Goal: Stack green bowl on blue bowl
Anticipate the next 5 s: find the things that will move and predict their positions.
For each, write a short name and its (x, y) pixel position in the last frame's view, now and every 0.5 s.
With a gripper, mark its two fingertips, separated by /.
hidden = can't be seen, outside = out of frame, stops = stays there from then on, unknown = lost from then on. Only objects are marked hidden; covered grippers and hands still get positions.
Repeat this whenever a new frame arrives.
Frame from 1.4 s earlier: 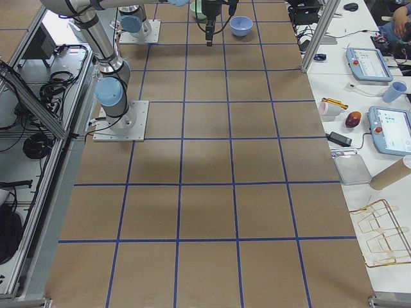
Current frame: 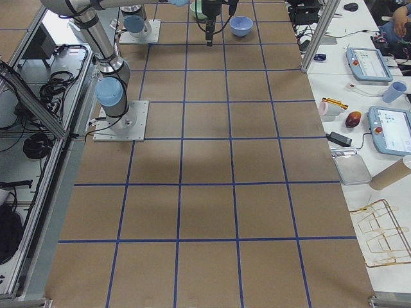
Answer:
robot's left gripper: outside outside outside outside outside/(201, 1) (202, 1)/(201, 6) (200, 6)/(199, 11) (198, 8)/(197, 12) (198, 10)/(198, 13) (200, 13)/(200, 14) (200, 14)/(200, 14)

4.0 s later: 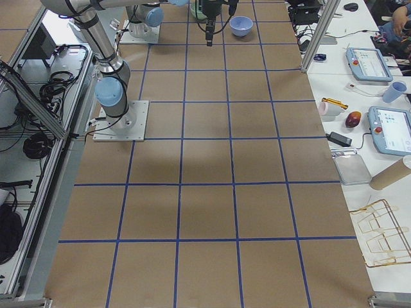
green bowl: (201, 10) (201, 10) (201, 10) (201, 10) (201, 10) hidden hidden hidden (237, 1) (241, 4) (245, 8)
robot's left gripper: (198, 10)/(198, 13) (200, 13)/(200, 14) (200, 14)/(200, 14) (200, 14)/(200, 14) (200, 13)/(200, 14) (201, 12)/(201, 12) (206, 6)/(206, 6) outside (229, 1)/(229, 1) (238, 7)/(238, 7) (240, 11)/(240, 11)

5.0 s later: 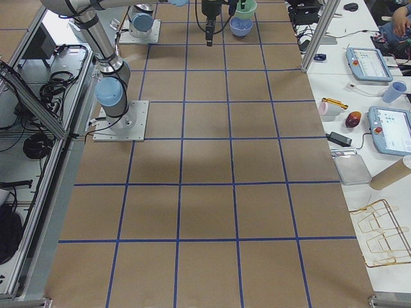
green bowl: (245, 8) (244, 11) (243, 13) (242, 16) (242, 18) stops
robot's left gripper: (240, 11)/(240, 11) (239, 14)/(239, 14) (238, 16)/(238, 16) (237, 17)/(237, 17) (237, 17)/(237, 17) (237, 17)/(237, 18) (238, 10)/(239, 13) outside/(232, 4) outside outside outside

